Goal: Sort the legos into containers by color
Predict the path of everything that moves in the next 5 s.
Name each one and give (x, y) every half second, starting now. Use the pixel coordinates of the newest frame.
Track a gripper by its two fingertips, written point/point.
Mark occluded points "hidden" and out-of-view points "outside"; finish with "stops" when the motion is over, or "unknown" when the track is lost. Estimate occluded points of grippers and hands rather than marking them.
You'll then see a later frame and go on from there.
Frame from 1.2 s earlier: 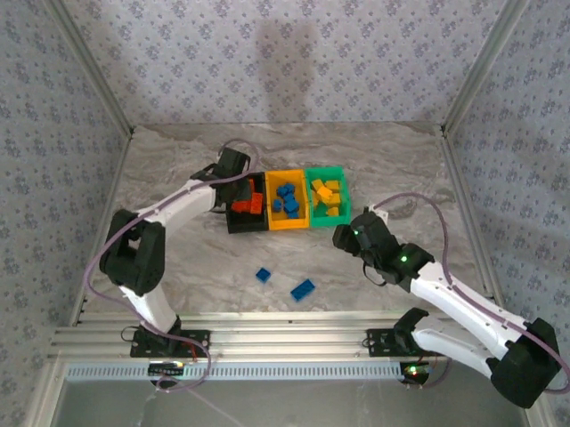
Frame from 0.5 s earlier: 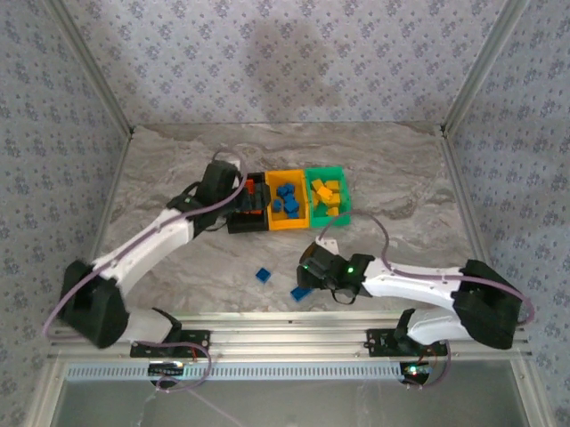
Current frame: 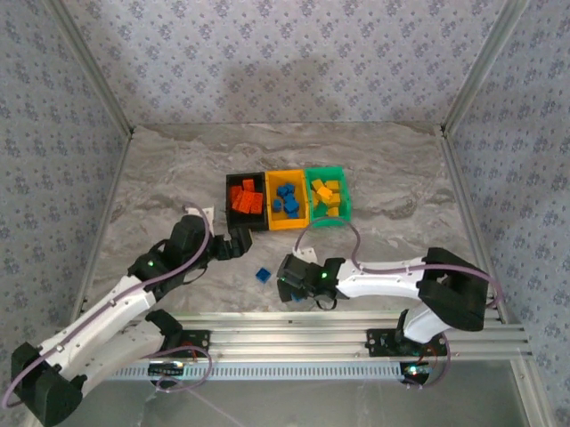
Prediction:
long blue lego brick: (303, 290) hidden hidden hidden hidden hidden (281, 193) stops
robot's left gripper: (219, 238)/(247, 234) (214, 250)/(242, 245) (211, 258)/(239, 253) (208, 263)/(235, 257) (206, 266)/(234, 259) (196, 259)/(225, 253) (194, 260)/(223, 254) stops
robot's right gripper: (287, 288)/(318, 281) (293, 291)/(316, 284) (285, 258)/(304, 255) (275, 190)/(295, 191) (271, 188)/(299, 190) (252, 256)/(281, 247) (254, 276)/(275, 267) (260, 269)/(271, 264) (256, 242)/(282, 235) (257, 276)/(275, 268) (269, 274)/(278, 270)

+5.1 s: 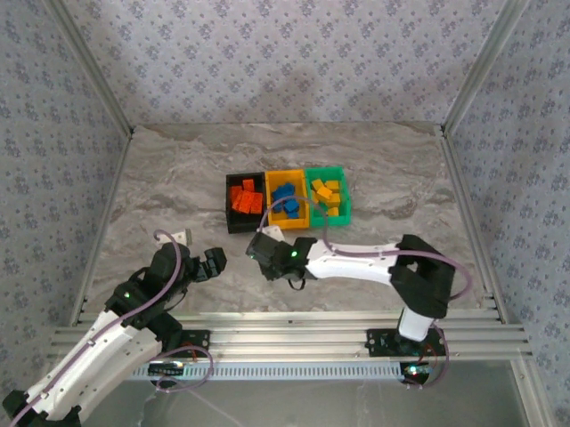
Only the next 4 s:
robot's left gripper: (191, 260)/(220, 253) (191, 260)/(220, 252) (191, 261)/(221, 253) (185, 227)/(216, 216) (146, 207)/(178, 198) (159, 206)/(190, 202) stops
robot's right gripper: (269, 264)/(279, 261) (276, 201)/(287, 200) (273, 190)/(299, 188) (310, 201)/(344, 202) (347, 211)/(380, 218) (369, 216)/(403, 225) (402, 211)/(434, 223) (386, 208)/(416, 213) (386, 205)/(416, 209)

